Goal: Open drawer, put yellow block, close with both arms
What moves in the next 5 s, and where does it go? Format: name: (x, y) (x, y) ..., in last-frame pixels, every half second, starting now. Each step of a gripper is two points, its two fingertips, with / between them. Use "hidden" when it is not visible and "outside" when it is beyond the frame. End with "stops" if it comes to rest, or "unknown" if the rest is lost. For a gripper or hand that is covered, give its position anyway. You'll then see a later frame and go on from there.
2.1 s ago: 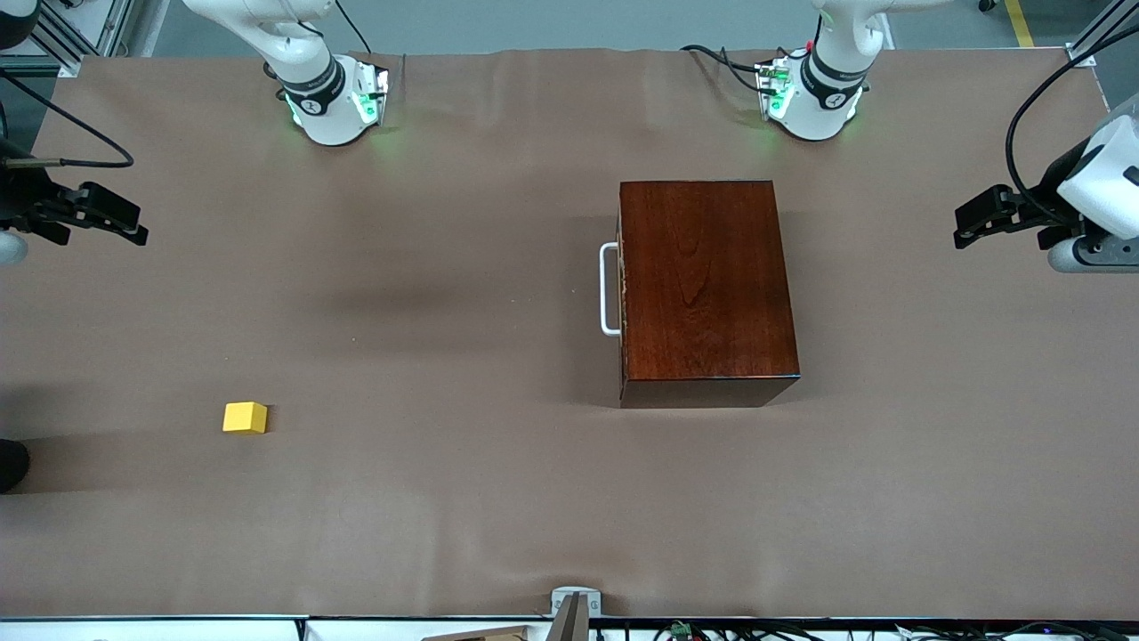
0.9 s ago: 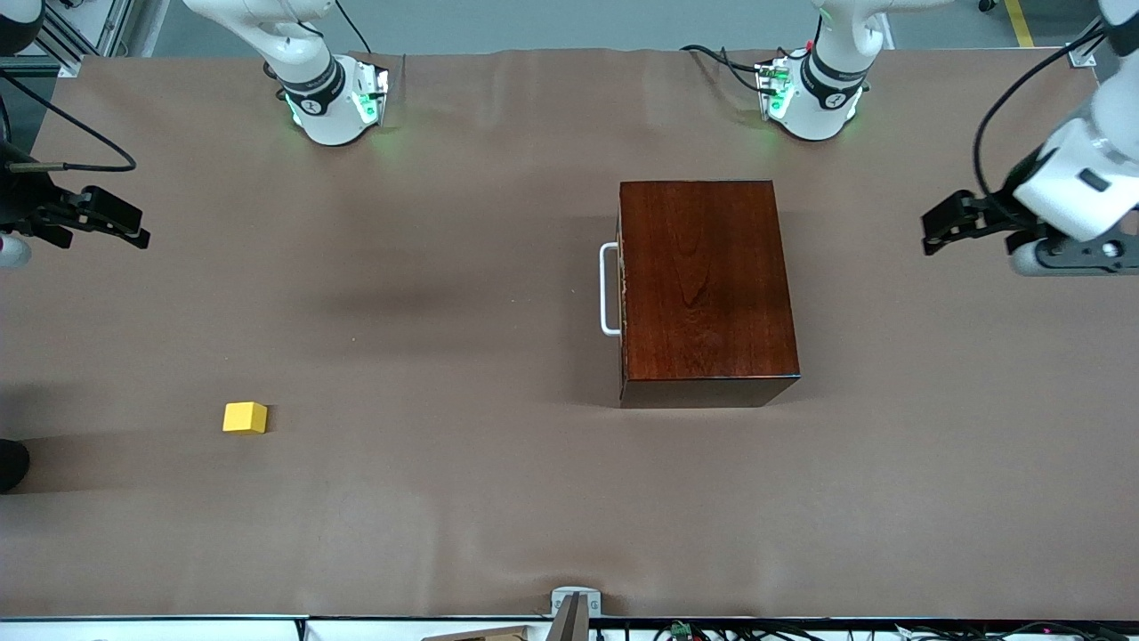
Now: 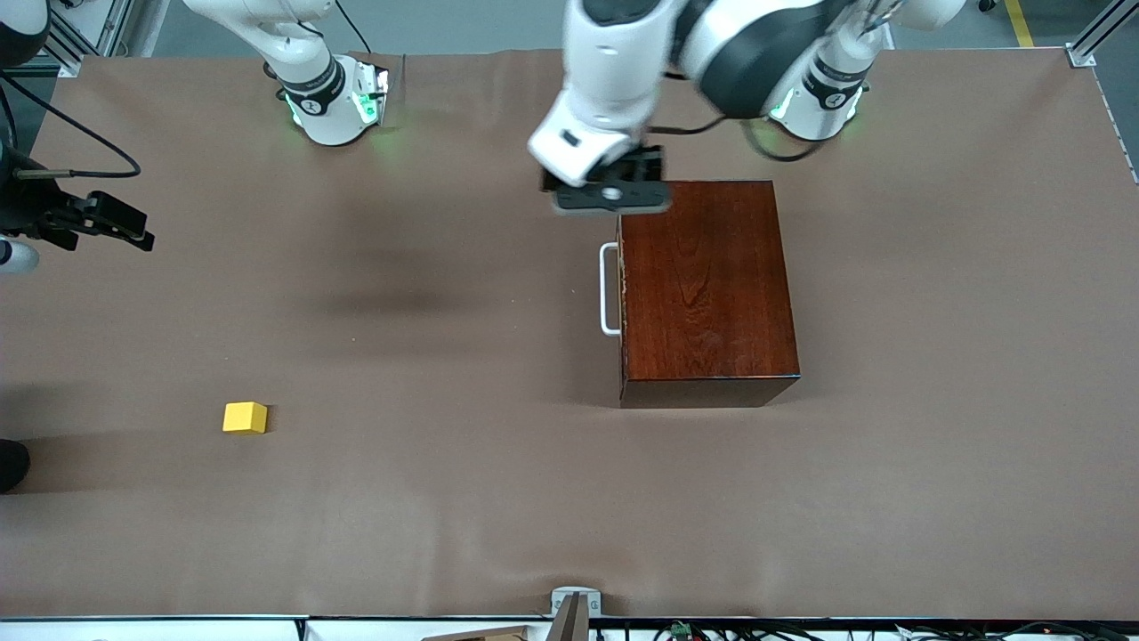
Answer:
wooden drawer with white handle: (680, 290) (680, 290) (680, 290) (680, 290) (680, 290) (677, 290) (660, 290) (644, 290) (633, 290) stops
robot's left gripper: (568, 200)/(632, 198) (533, 217)/(588, 216) (552, 249)/(602, 250) (561, 266)/(610, 267) (560, 279)/(607, 281) (555, 282)/(603, 283) (538, 287)/(587, 284) (516, 282)/(565, 279) (507, 281)/(556, 279) (503, 287)/(552, 285) (493, 288)/(543, 288)
robot's right gripper: (79, 244)/(149, 244) (99, 268)/(165, 268) (125, 301)/(186, 302) (154, 343)/(208, 344) (178, 373)/(229, 373) (203, 392)/(252, 390) (216, 405)/(264, 401) (217, 418)/(266, 412) (226, 424)/(273, 418) stops

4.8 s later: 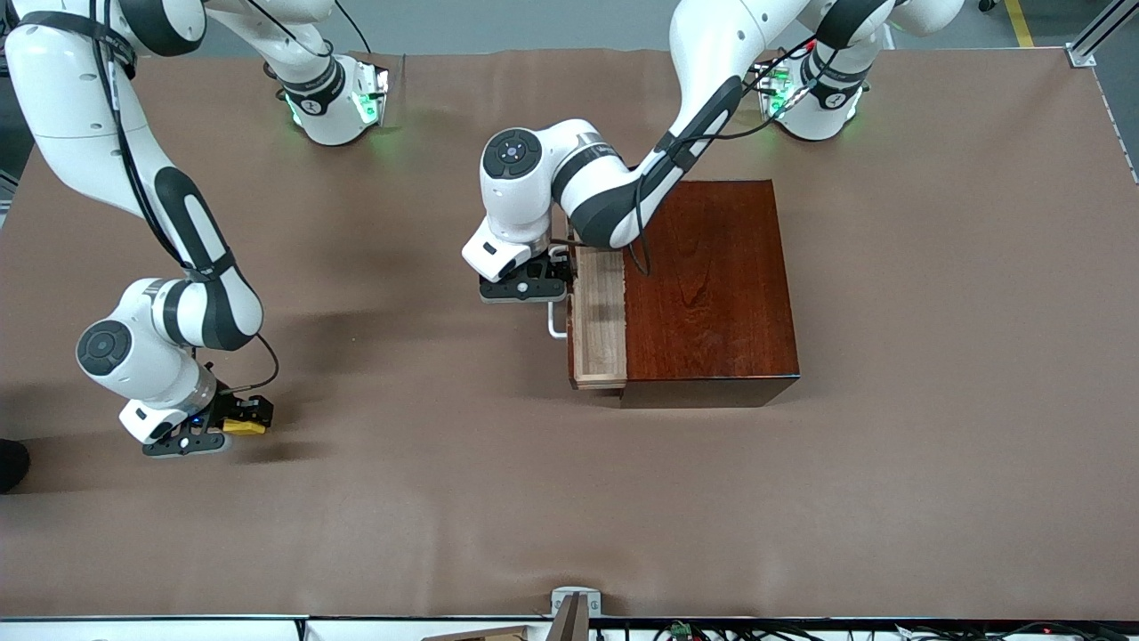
yellow block: (246, 418) (232, 417) (219, 416) (207, 412) (218, 399) (247, 393) (327, 374) (448, 328) (537, 295) (564, 288) (575, 290)
wooden drawer with white handle: (630, 290) (616, 290) (601, 290) (589, 290) stops
robot's left gripper: (502, 290)/(552, 288) (479, 282)/(529, 283) (474, 280)/(524, 282) (461, 276)/(512, 279) (457, 262)/(510, 262) (535, 249)/(595, 239) (727, 239)/(800, 234) (888, 237)/(961, 230) (936, 245)/(1011, 242) (946, 251)/(1022, 253) (942, 255)/(1016, 256)
robot's right gripper: (226, 426)/(265, 421) (228, 418)/(263, 415) (224, 423)/(253, 420) (193, 411)/(224, 405) (199, 399)/(230, 385) (227, 404)/(251, 377) (311, 395)/(322, 362) (449, 352)/(450, 320) (535, 309)/(534, 279) (559, 300)/(558, 271) (569, 302)/(568, 274)

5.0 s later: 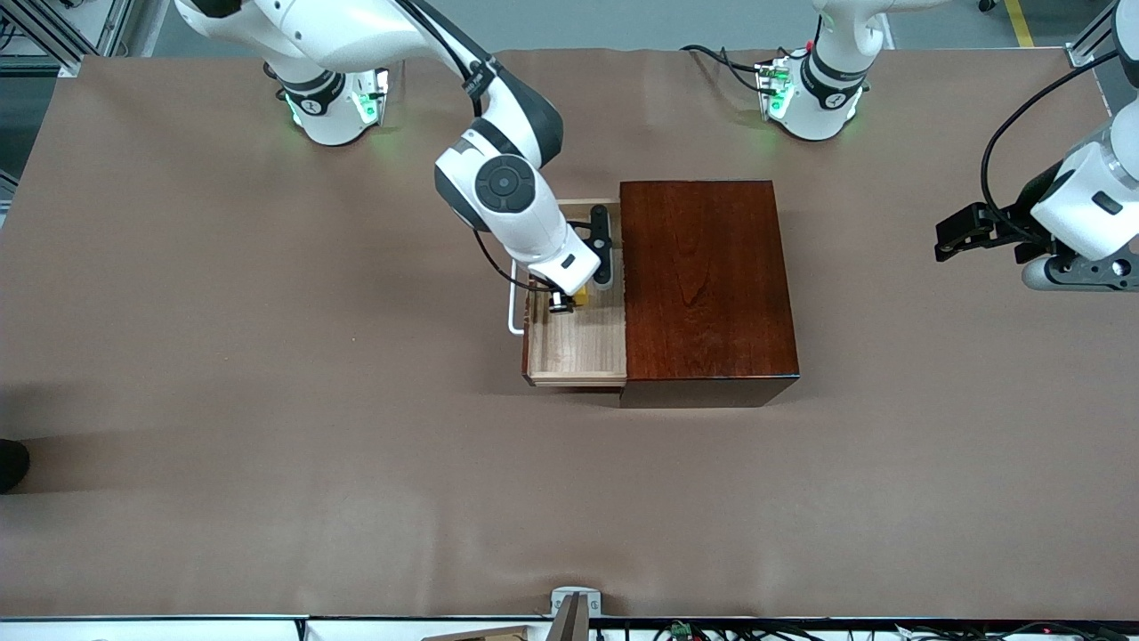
robot's left gripper: (942, 255)/(1016, 256) (941, 256)/(1015, 257) (940, 256)/(1014, 257) (929, 256)/(1003, 256) (830, 241)/(903, 253) (663, 198)/(722, 228) (548, 198)/(580, 246) (500, 225)/(503, 275) (508, 259)/(509, 307) (514, 266)/(514, 314) (528, 270)/(528, 318)
robot's right gripper: (570, 302)/(569, 274) (581, 302)/(579, 270) (578, 307)/(576, 259) (518, 305)/(530, 253) (379, 362)/(411, 311) (294, 381)/(345, 340) (149, 351)/(216, 322) (107, 270)/(179, 254) (91, 219)/(163, 215) (76, 208)/(148, 206) (74, 214)/(146, 213)

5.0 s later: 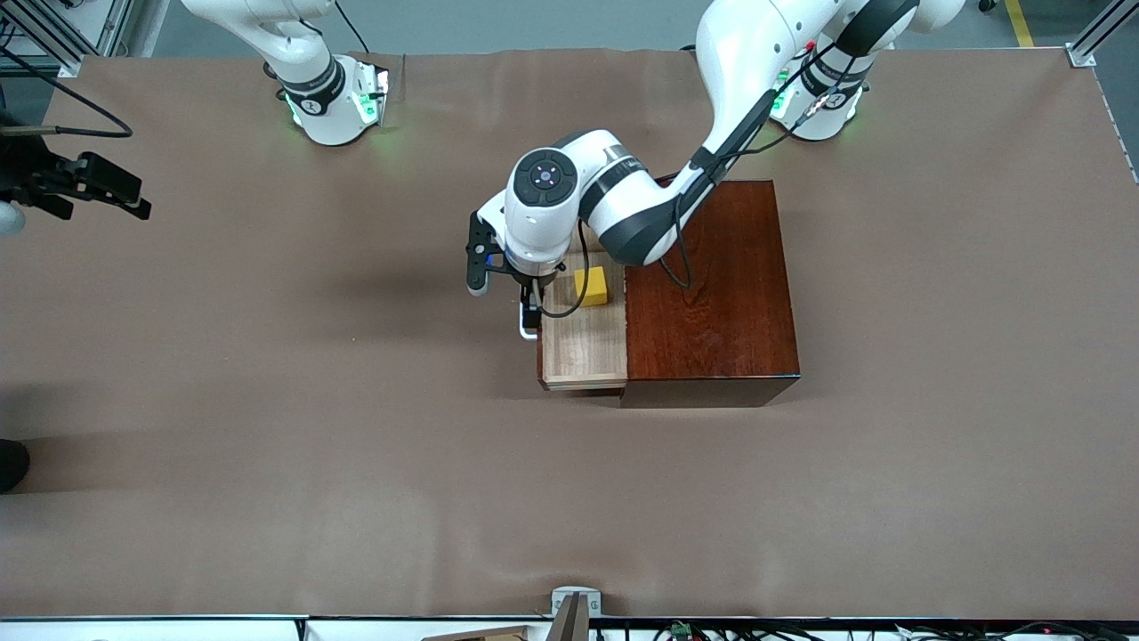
wooden drawer with white handle: (602, 292) (629, 291) (657, 291) (680, 290) stops
robot's left gripper: (529, 270)/(529, 318) (568, 268)/(570, 316) (616, 269)/(619, 318) (611, 277)/(615, 326) (563, 302)/(587, 348) (662, 292)/(717, 330) (860, 266)/(939, 291) (937, 245)/(1019, 258) (965, 235)/(1048, 237) (965, 219)/(1046, 220) (973, 220)/(1051, 221)

